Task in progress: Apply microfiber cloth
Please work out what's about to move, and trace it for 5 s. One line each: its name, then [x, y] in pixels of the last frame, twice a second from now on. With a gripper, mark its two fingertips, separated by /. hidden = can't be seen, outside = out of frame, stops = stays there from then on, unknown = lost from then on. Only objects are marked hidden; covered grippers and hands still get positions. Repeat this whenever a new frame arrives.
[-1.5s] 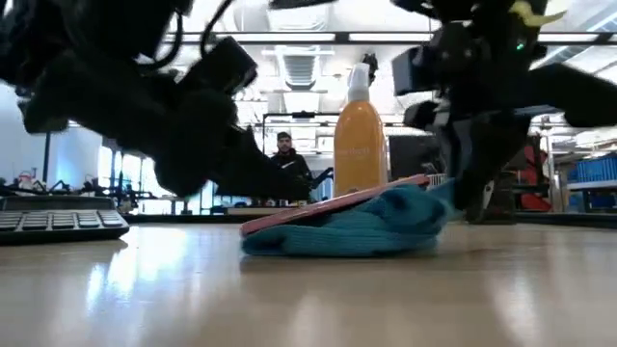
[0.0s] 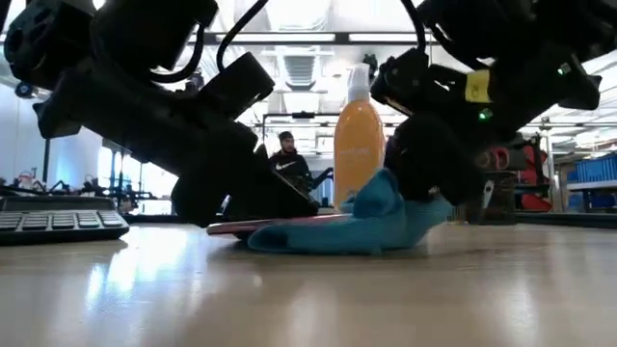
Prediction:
pink smartphone: [294, 225] [293, 226] [292, 227] [293, 226] [299, 222] [328, 212] [309, 212] [290, 211] [275, 211] [275, 212] [267, 207]
teal microfiber cloth: [359, 222] [360, 221] [362, 221] [365, 221] [371, 221] [378, 220] [365, 210] [352, 200] [344, 195] [352, 204] [354, 208]
left gripper: [314, 214]/[319, 207] [311, 216]/[317, 210] [308, 218]/[315, 212] [286, 221]/[293, 216] [237, 227]/[244, 221] [255, 237]/[264, 229] [276, 222]/[283, 215] [297, 208]/[303, 200] [304, 181]/[309, 174] [269, 143]/[276, 137] [281, 226]/[288, 218]
right gripper: [405, 205]/[395, 198] [407, 209]/[398, 200] [409, 212]/[400, 202] [414, 213]/[405, 201] [424, 209]/[413, 195] [439, 193]/[410, 190] [409, 160]/[385, 155] [379, 127]/[359, 120] [365, 108]/[349, 97] [409, 155]/[391, 139] [412, 211]/[390, 191]

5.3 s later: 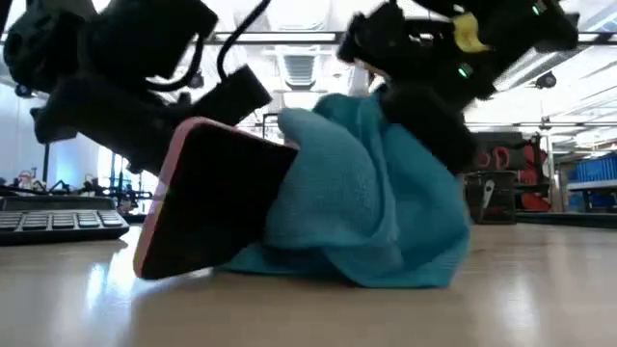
pink smartphone: [236, 198] [270, 217] [244, 202] [234, 177] [217, 210] [181, 255] [216, 250] [242, 248] [258, 248] [262, 246] [270, 246]
teal microfiber cloth: [359, 200] [376, 204] [369, 211] [333, 179] [307, 187] [280, 206] [280, 216] [274, 218] [313, 220] [371, 219] [362, 229]
left gripper: [284, 214]/[291, 206] [289, 203]/[296, 195] [265, 213]/[274, 204] [261, 214]/[270, 205] [236, 231]/[249, 220] [172, 217]/[190, 204] [90, 232]/[111, 223] [179, 222]/[192, 210] [251, 206]/[259, 199] [201, 170]/[208, 161] [236, 241]/[246, 229]
right gripper: [371, 140]/[359, 128] [323, 114]/[313, 108] [369, 167]/[355, 153] [359, 142]/[344, 128] [345, 152]/[335, 143] [274, 155]/[264, 145] [265, 182]/[257, 174] [245, 180]/[238, 172] [250, 183]/[242, 174] [384, 170]/[375, 165] [286, 210]/[278, 202]

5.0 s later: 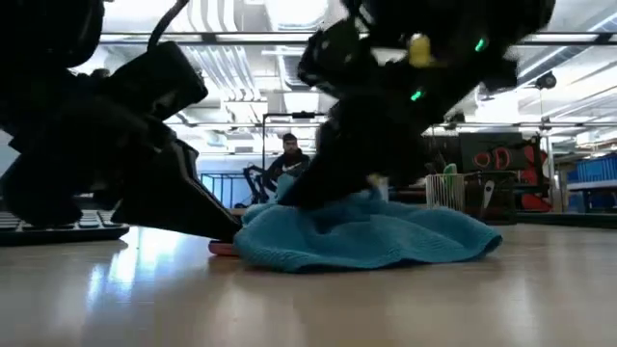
pink smartphone: [270, 246] [268, 246] [258, 244] [253, 246] [247, 248] [233, 250] [205, 253] [301, 250] [387, 247] [407, 247] [407, 247]
teal microfiber cloth: [362, 229] [342, 222] [410, 227] [406, 231] [402, 235] [394, 239] [379, 241] [434, 237] [487, 232] [501, 229] [501, 227]
left gripper: [236, 241]/[246, 229] [231, 242]/[240, 230] [221, 242]/[229, 231] [234, 219]/[242, 211] [247, 197]/[254, 190] [258, 196]/[265, 190] [268, 227]/[275, 220] [244, 240]/[250, 233] [304, 202]/[309, 195] [359, 226]/[364, 217] [364, 225]/[370, 217]
right gripper: [286, 210]/[278, 202] [294, 207]/[286, 199] [359, 209]/[352, 201] [313, 217]/[306, 207] [267, 225]/[259, 213] [228, 233]/[219, 219] [199, 239]/[189, 225] [288, 242]/[282, 224] [366, 241]/[356, 218] [384, 224]/[374, 207] [397, 178]/[389, 173]

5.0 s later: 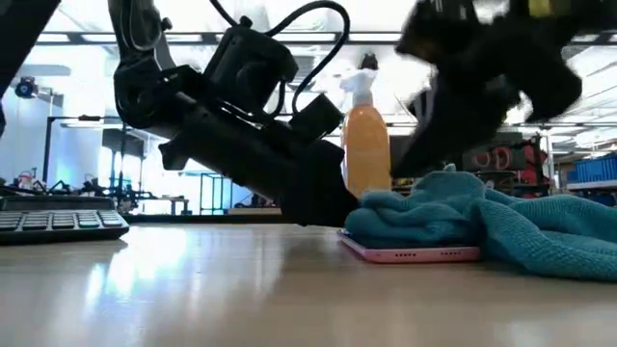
pink smartphone: [407, 247] [363, 247] [378, 245] [378, 245] [378, 245] [428, 244] [456, 243] [463, 242] [438, 241] [395, 240] [378, 240]
teal microfiber cloth: [501, 227] [469, 243] [472, 243] [468, 236] [458, 239] [496, 237] [517, 235] [558, 228] [586, 223] [591, 222] [593, 219]
left gripper: [364, 225]/[370, 217] [361, 227]/[367, 219] [322, 221]/[330, 212] [277, 249]/[284, 240] [308, 249]/[316, 239] [348, 229]/[355, 221] [373, 230]/[379, 222] [377, 234]/[384, 226] [345, 227]/[352, 219] [293, 216]/[299, 209] [245, 204]/[251, 198]
right gripper: [397, 178]/[389, 173] [362, 210]/[350, 197] [403, 224]/[391, 207] [366, 208]/[358, 198] [345, 207]/[336, 198] [391, 212]/[380, 198] [421, 216]/[408, 200] [539, 216]/[520, 199] [601, 217]/[583, 203] [583, 222]/[571, 213] [543, 219]/[533, 212]

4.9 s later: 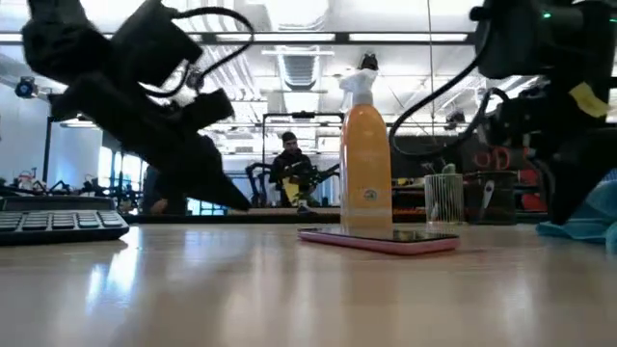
pink smartphone: [378, 240] [378, 240] [374, 240] [360, 241] [347, 241] stops
left gripper: [245, 211]/[251, 205] [248, 177]/[253, 170] [251, 154]/[256, 147] [253, 151]/[257, 145] [244, 139]/[249, 131] [224, 107]/[229, 98] [221, 94]/[226, 85] [223, 86]/[228, 78] [207, 78]/[212, 71] [187, 77]/[192, 69] [169, 88]/[174, 80]
right gripper: [560, 227]/[550, 220] [474, 187]/[465, 181] [431, 199]/[419, 192] [413, 242]/[399, 233] [406, 218]/[398, 211] [508, 200]/[496, 193] [521, 186]/[510, 179] [512, 173]/[504, 166] [453, 102]/[447, 94] [469, 102]/[464, 94] [476, 108]/[471, 101]

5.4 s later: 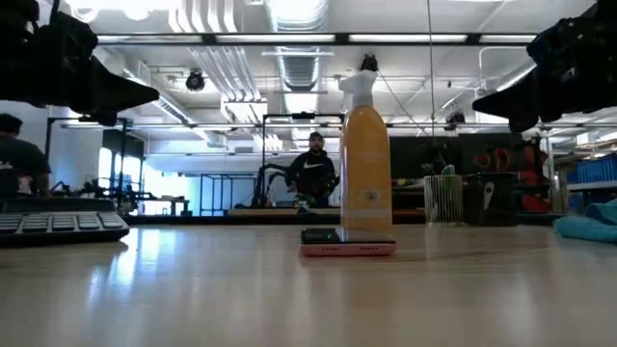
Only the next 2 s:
left gripper: [155, 99]/[160, 92] [156, 108]/[160, 100] [158, 122]/[162, 115] [158, 134]/[162, 127] [158, 145]/[162, 138]

